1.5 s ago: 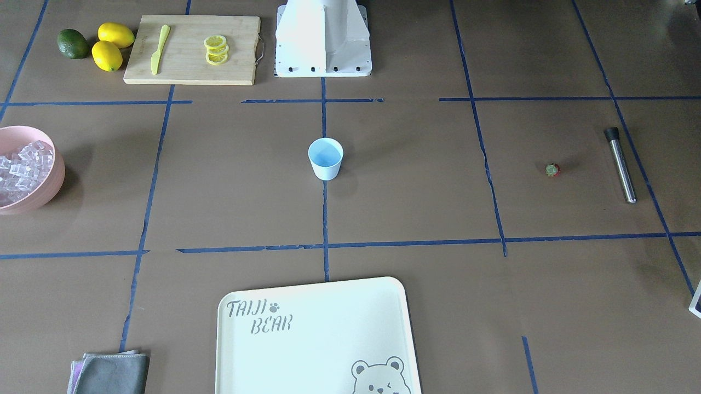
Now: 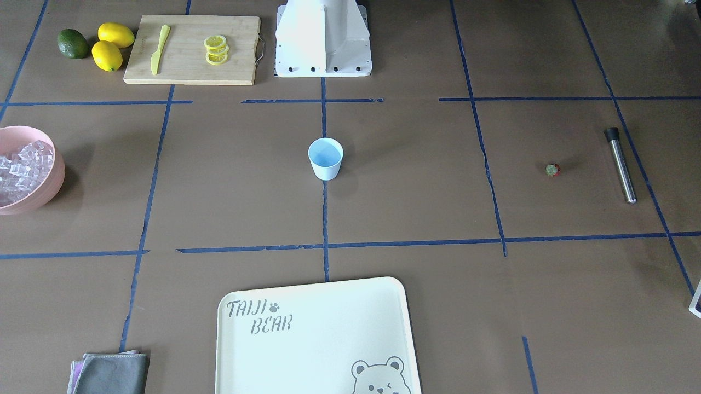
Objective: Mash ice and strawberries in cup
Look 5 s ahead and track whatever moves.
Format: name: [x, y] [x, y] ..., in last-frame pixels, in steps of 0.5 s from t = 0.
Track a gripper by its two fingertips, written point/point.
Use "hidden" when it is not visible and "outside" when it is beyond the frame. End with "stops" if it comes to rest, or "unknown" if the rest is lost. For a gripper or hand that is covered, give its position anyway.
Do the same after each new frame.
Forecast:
robot's right gripper: outside outside outside outside outside outside [5, 179]/outside [5, 178]/outside [2, 179]/outside outside outside

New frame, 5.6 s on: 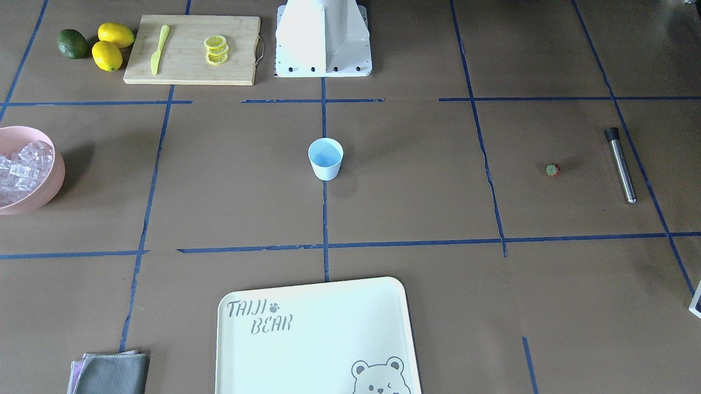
clear ice cube: hidden hidden [295, 138] [306, 141] [328, 146] [330, 144] [328, 153] [326, 161] stops
robot's right gripper: outside [149, 172]/[136, 172] [264, 151]/[254, 151] [324, 146]/[314, 147] [333, 152]/[324, 153] [335, 149]/[326, 149] [346, 145]/[314, 146] [339, 153]/[296, 153] [245, 155]/[196, 157] [109, 145]/[57, 147] [39, 134]/outside

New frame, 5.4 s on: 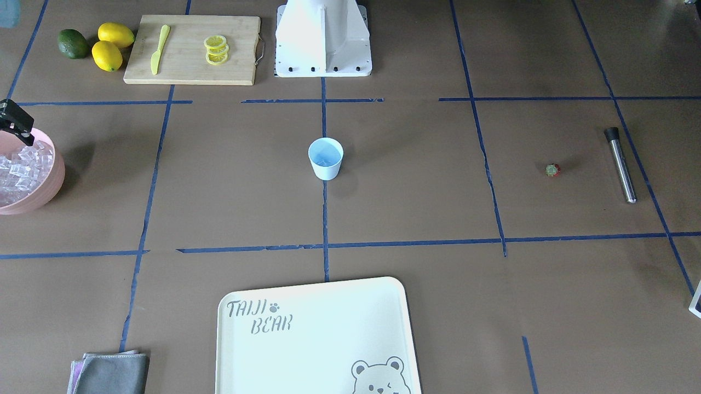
robot's right gripper: [31, 142]/outside [28, 146]/outside [10, 146]/outside [4, 152]/outside [4, 157]/outside [9, 157]/outside [14, 158]/outside [13, 159]/outside [14, 161]/outside [10, 163]/outside outside

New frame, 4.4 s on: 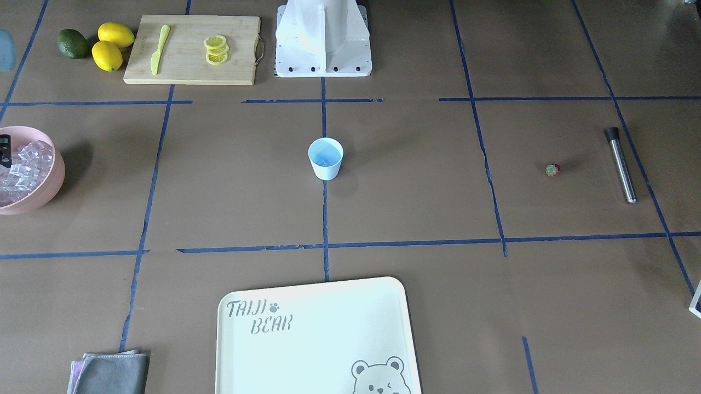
clear ice cube: hidden hidden hidden [125, 153] [207, 150] [294, 147] [320, 148] [324, 151] [327, 154] [326, 158] [325, 162]
robot's right gripper: [10, 163]/outside outside outside [124, 155]/[110, 157] [277, 143]/[265, 142] [321, 150]/[310, 149] [327, 150]/[316, 149] [334, 156]/[324, 155] [334, 157]/[322, 156] [338, 156]/[319, 154] [344, 155]/[303, 151]

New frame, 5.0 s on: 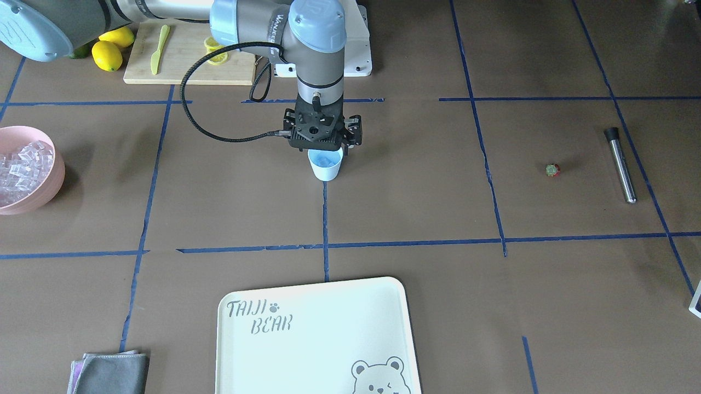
robot's right gripper: [344, 155]/[303, 151] [267, 152]/[222, 151] [145, 139]/[93, 142] [70, 143]/[19, 149] [38, 157]/outside [31, 165]/outside [29, 169]/outside [36, 169]/outside [39, 168]/[9, 171] [37, 169]/[11, 171] [31, 168]/[19, 169]

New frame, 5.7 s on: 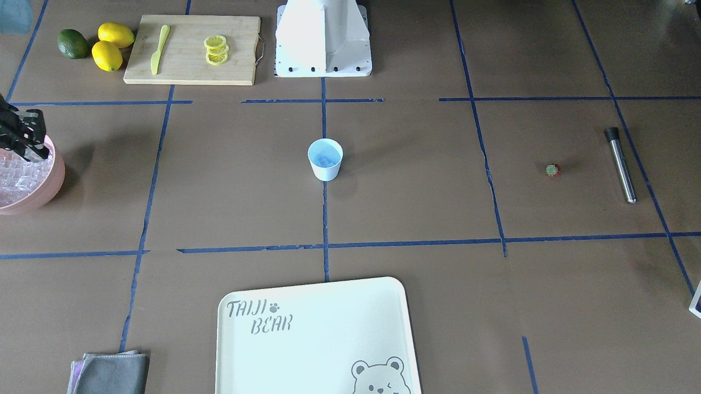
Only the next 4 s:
clear ice cube: [35, 154] [158, 161] [242, 153] [305, 145] [315, 144] [324, 143] [326, 147] [326, 153] [325, 159]
robot's right gripper: [50, 156]/[37, 158] [196, 165]/[185, 166] [289, 154]/[278, 154] [314, 151]/[303, 151] [326, 150]/[316, 150] [333, 148]/[322, 148] [335, 147]/[322, 148] [344, 145]/[311, 147] [346, 143]/[305, 145]

